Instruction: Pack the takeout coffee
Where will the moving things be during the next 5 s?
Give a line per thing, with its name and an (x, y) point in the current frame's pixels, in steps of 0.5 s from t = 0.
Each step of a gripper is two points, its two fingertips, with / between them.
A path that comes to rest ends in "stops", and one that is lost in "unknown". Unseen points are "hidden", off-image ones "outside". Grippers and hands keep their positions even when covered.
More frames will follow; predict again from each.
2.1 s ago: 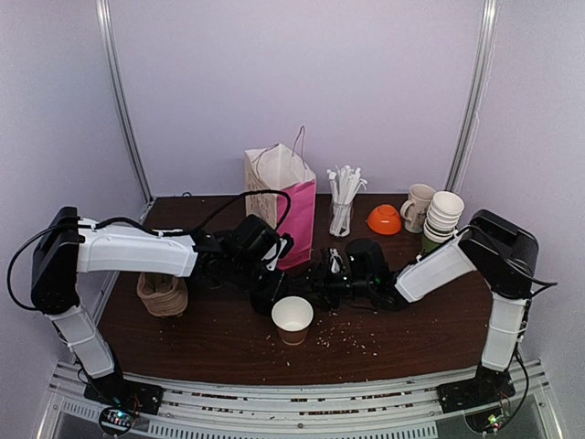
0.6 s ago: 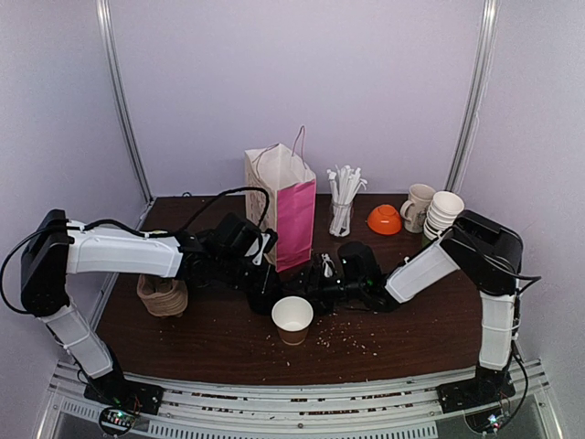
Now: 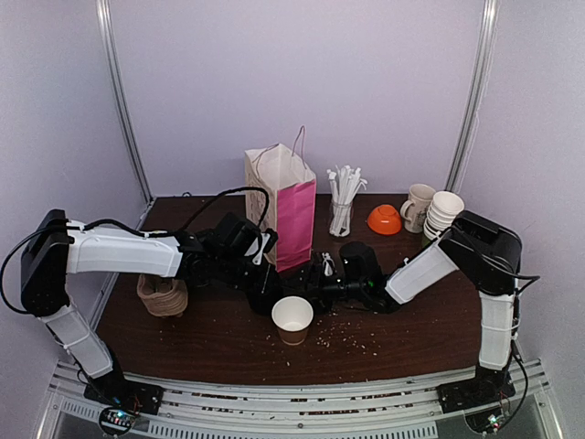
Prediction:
black cup lid: (265, 285) (262, 284) (260, 279) (256, 269) (260, 262) (283, 262) (290, 262) (292, 262) (292, 262) (302, 259) (319, 251)
stack of black lids: (265, 294) (261, 294) (258, 293) (252, 292) stops
robot's left gripper: (276, 286)/(278, 286) (276, 287)/(278, 287) (274, 282)/(277, 282) (273, 276)/(275, 276) (270, 256)/(272, 256) (292, 277)/(294, 280) (296, 283)/(297, 286) (299, 286)/(300, 289) (297, 282)/(301, 293) (271, 259)/(292, 297) (241, 217)/(267, 221)
robot's right gripper: (281, 283)/(292, 301) (280, 290)/(287, 301) (279, 293)/(287, 303) (282, 299)/(292, 310) (288, 269)/(300, 284) (317, 233)/(326, 248) (314, 250)/(325, 261) (295, 263)/(303, 269) (295, 264)/(299, 267) (303, 247)/(308, 248) (338, 227)/(345, 220)

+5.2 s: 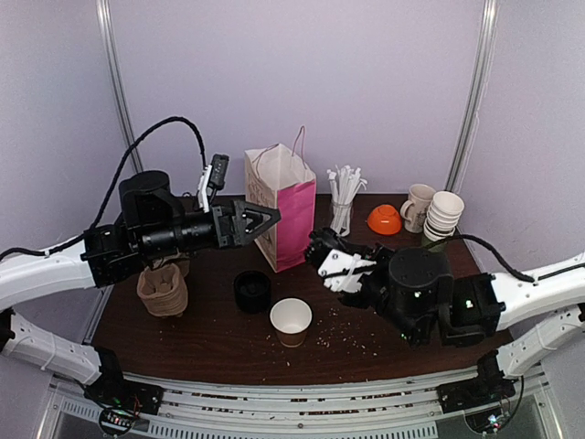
black cup lid: (326, 248) (320, 270) (321, 269) (322, 268) (298, 248) (268, 242) (261, 254) (269, 266) (274, 270) (276, 271) (279, 275)
robot's left gripper: (260, 219)/(279, 215) (288, 245)/(298, 235) (305, 273)/(312, 264) (310, 267)/(312, 263) (297, 251)/(299, 248) (246, 234)/(248, 232) (250, 261)/(250, 260) (258, 265)/(257, 266) (263, 270)/(262, 271) (266, 270)/(264, 271) (268, 273)/(266, 273)
robot's right gripper: (333, 251)/(339, 242) (320, 282)/(323, 275) (321, 281)/(323, 274) (321, 283)/(323, 276) (309, 301)/(317, 269) (298, 254)/(333, 215) (319, 229)/(335, 229) (292, 255)/(299, 260) (291, 253)/(292, 258) (290, 261)/(291, 265) (291, 267)/(291, 268)

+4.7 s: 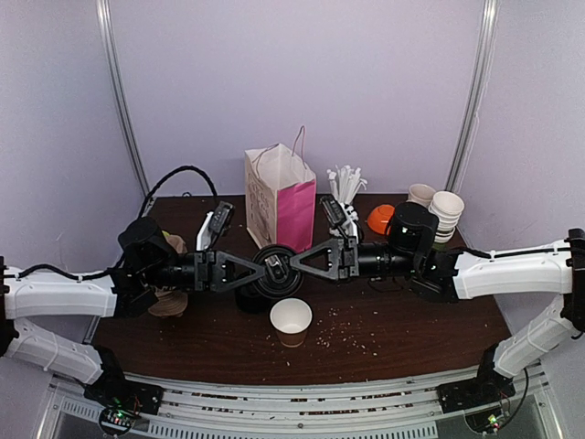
black cup lid: (277, 272) (280, 277) (290, 286) (291, 309) (291, 311) (291, 312) (291, 311) (291, 315) (292, 315) (293, 315) (297, 315)
robot's left gripper: (267, 271)/(265, 271) (270, 271)/(265, 273) (255, 277)/(259, 278) (244, 301)/(260, 299) (249, 308)/(267, 307) (256, 308)/(273, 307) (259, 308)/(277, 307) (261, 307)/(278, 307) (264, 310)/(282, 310) (266, 312)/(284, 313) (270, 309)/(289, 311)
robot's right gripper: (290, 264)/(291, 266) (291, 269)/(291, 270) (299, 279)/(302, 280) (299, 301)/(302, 304) (298, 301)/(300, 305) (300, 303)/(303, 307) (300, 300)/(301, 305) (298, 305)/(301, 310) (300, 306)/(302, 310) (301, 305)/(305, 313) (303, 303)/(311, 313)

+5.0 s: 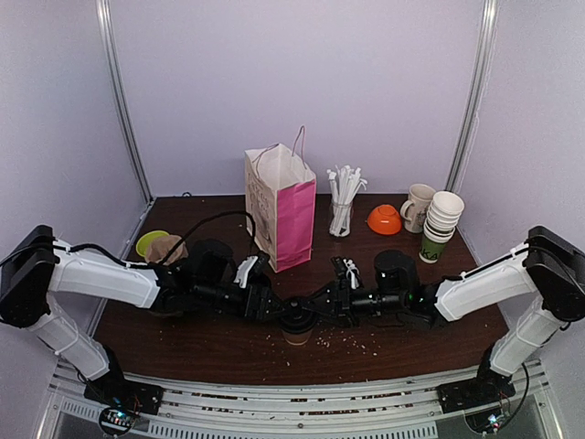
robot's left gripper: (270, 309)/(288, 311) (274, 307)/(292, 310) (274, 308)/(293, 311) (272, 309)/(295, 313) (270, 310)/(292, 313) (273, 309)/(293, 312) (272, 310)/(293, 314) (269, 307)/(292, 311) (269, 311)/(292, 316) (268, 308)/(292, 313) (266, 291)/(289, 292)
robot's right gripper: (303, 303)/(311, 313) (305, 304)/(316, 312) (311, 304)/(325, 311) (308, 298)/(323, 305) (307, 302)/(321, 308) (308, 303)/(319, 308) (307, 303)/(321, 310) (307, 300)/(323, 308) (309, 312)/(325, 318) (312, 305)/(327, 311) (326, 305)/(341, 310)

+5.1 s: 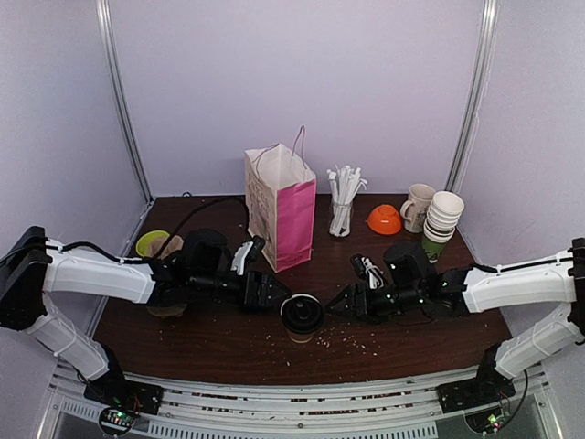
robot's left gripper: (269, 294)/(291, 295) (276, 300)/(297, 300) (279, 302)/(300, 303) (276, 299)/(297, 299) (266, 307)/(285, 310) (273, 316)/(288, 319) (278, 314)/(293, 316) (279, 310)/(295, 313) (276, 307)/(297, 311) (281, 296)/(302, 298) (282, 304)/(300, 306)
robot's right gripper: (326, 310)/(342, 314) (323, 315)/(339, 320) (322, 315)/(340, 319) (316, 298)/(336, 302) (308, 303)/(328, 306) (308, 304)/(326, 307) (310, 299)/(325, 302) (308, 296)/(322, 299) (309, 296)/(322, 299) (310, 298)/(323, 301) (310, 302)/(324, 305)

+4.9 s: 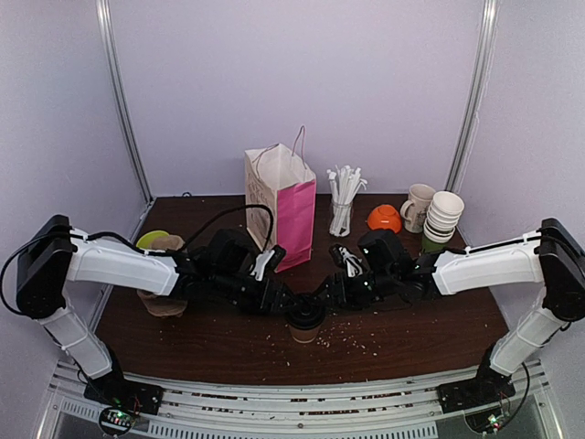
robot's left gripper: (282, 303)/(300, 306) (286, 303)/(301, 306) (289, 304)/(303, 306) (285, 304)/(303, 307) (278, 303)/(302, 307) (267, 294)/(288, 296) (270, 302)/(289, 303) (271, 305)/(290, 305) stops
robot's right gripper: (310, 301)/(324, 304) (310, 302)/(323, 304) (309, 302)/(320, 306) (310, 302)/(326, 309) (317, 287)/(334, 296) (320, 294)/(335, 301) (320, 298)/(333, 305) (322, 299)/(337, 307) (326, 305)/(340, 312) (324, 308)/(338, 315) (323, 310)/(335, 313)

